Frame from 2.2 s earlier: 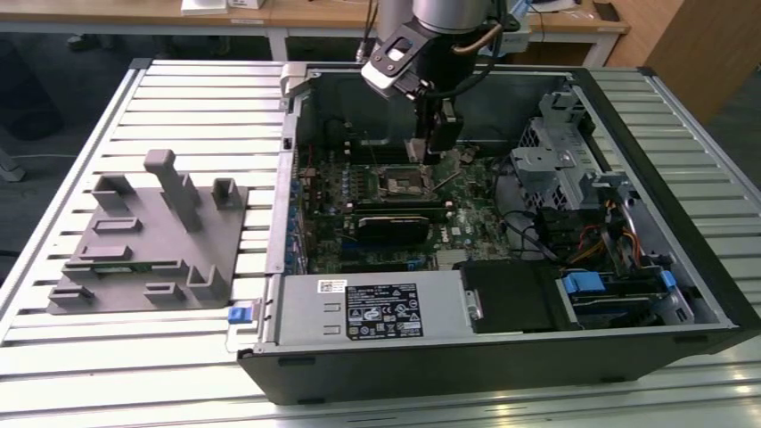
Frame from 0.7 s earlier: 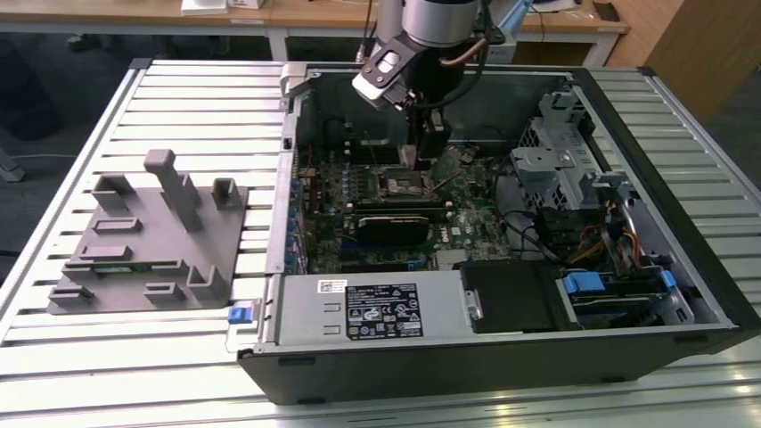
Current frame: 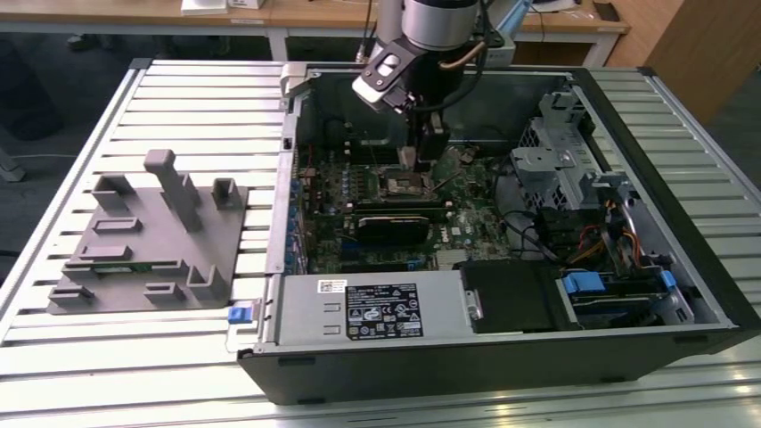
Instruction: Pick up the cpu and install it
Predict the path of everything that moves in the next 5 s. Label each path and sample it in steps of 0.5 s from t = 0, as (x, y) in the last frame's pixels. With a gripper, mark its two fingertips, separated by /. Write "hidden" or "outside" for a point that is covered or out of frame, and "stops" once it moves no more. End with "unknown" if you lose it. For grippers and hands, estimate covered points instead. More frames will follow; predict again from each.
silver CPU chip: (408, 157) (406, 158) (405, 160) (404, 160) (404, 161) (403, 163) (401, 165) (400, 167) (400, 169) stops
gripper: (419, 177)/(413, 155) (419, 178)/(413, 156) (417, 179)/(411, 158) (415, 180)/(410, 158) (414, 180)/(409, 159) (414, 181)/(408, 160) (413, 183)/(407, 162) (411, 184)/(406, 163) (409, 187)/(404, 167) stops

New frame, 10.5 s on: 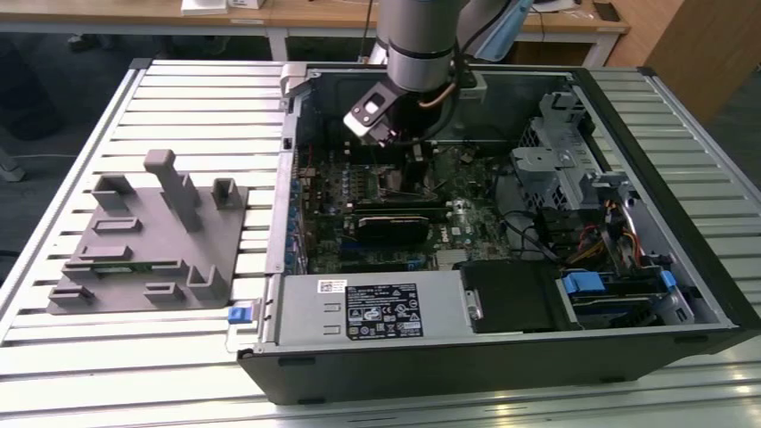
gripper: (406, 195)/(402, 172) (406, 191)/(403, 176) (405, 187)/(403, 180) (404, 182)/(404, 181) (404, 180)/(404, 180) (405, 180)/(404, 179) (405, 179)/(405, 178) stops

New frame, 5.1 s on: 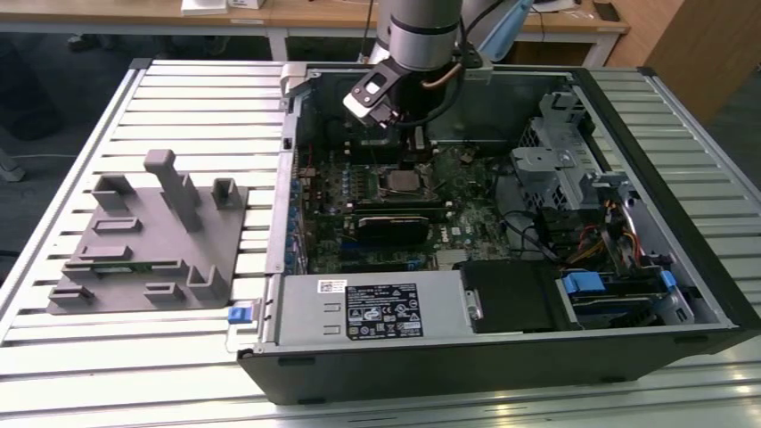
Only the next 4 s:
gripper: (406, 173)/(406, 173) (406, 171)/(406, 170) (407, 167)/(407, 166) (407, 162)/(407, 162) (407, 162)/(407, 162) (408, 165)/(408, 165) (409, 163)/(409, 163) (410, 158)/(410, 158) (414, 157)/(414, 156)

